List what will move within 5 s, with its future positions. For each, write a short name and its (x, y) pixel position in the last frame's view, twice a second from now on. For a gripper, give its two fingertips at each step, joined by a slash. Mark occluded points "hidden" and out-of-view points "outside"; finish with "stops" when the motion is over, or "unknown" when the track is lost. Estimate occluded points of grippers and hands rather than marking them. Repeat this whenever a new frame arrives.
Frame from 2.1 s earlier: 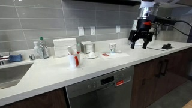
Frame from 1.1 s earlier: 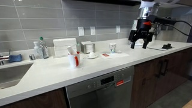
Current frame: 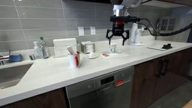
gripper: (123, 45)/(111, 45) (115, 47)/(105, 47) (109, 47)/(100, 45) (108, 47)/(100, 45) (105, 49)/(98, 47) (105, 51)/(98, 49) (102, 53)/(95, 51) (100, 54)/(94, 52) (99, 55)/(93, 53) (98, 55)/(94, 54) (96, 55)/(95, 55)

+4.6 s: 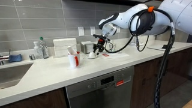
small white cup: (92, 55) (92, 55) (94, 53) (95, 50) (97, 48) (98, 47) (100, 47) (99, 45) (98, 44) stops
gripper: (98, 55)/(94, 54) (96, 55)/(95, 55) (96, 54)/(95, 54) (97, 51)/(96, 51) (99, 48)/(98, 48) (99, 48)/(98, 48) (100, 48)/(99, 47) (100, 45)/(99, 45) (97, 44)/(97, 43) stops

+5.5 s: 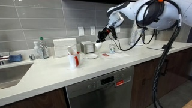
small white cup: (98, 45) (101, 46) (102, 46) (102, 44) (103, 43) (101, 42) (97, 44) (96, 45) (95, 45) (95, 45) (94, 47)
gripper: (98, 44)/(97, 43) (101, 44)/(100, 44) (102, 44)/(101, 44) (102, 43)/(101, 42) (103, 41)/(103, 40) (102, 40)/(102, 39) (98, 42)/(98, 42) (98, 42)/(98, 42) (97, 42)/(97, 42) (96, 42)/(96, 42) (95, 44)/(95, 43)

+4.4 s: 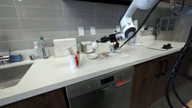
small white cup: (95, 45) (94, 47) (93, 48) (92, 50) (92, 52) (92, 53) stops
gripper: (96, 42)/(96, 42) (95, 44)/(94, 43) (95, 44)/(95, 43) (93, 47)/(93, 47) (94, 49)/(93, 49) (93, 50)/(93, 51) (93, 51)/(93, 51) (93, 52)/(93, 52) stops

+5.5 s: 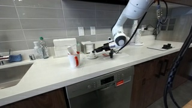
gripper: (94, 51)/(92, 53) (94, 49)/(92, 50) (93, 44)/(91, 46) (95, 41)/(91, 42) (98, 40)/(93, 40) (103, 43)/(98, 44) (102, 40)/(95, 41) (103, 40)/(97, 41) (101, 36)/(94, 40) (98, 35)/(90, 40) (99, 36)/(91, 41)

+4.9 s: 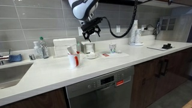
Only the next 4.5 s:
gripper: (99, 37)/(91, 41) (96, 37)/(88, 42) (95, 41)/(87, 44) (95, 44)/(87, 46) (95, 45)/(87, 46) (96, 47)/(88, 48) (95, 50)/(88, 51) (94, 52)/(88, 52) (94, 53)/(88, 53) (94, 54)/(89, 53)

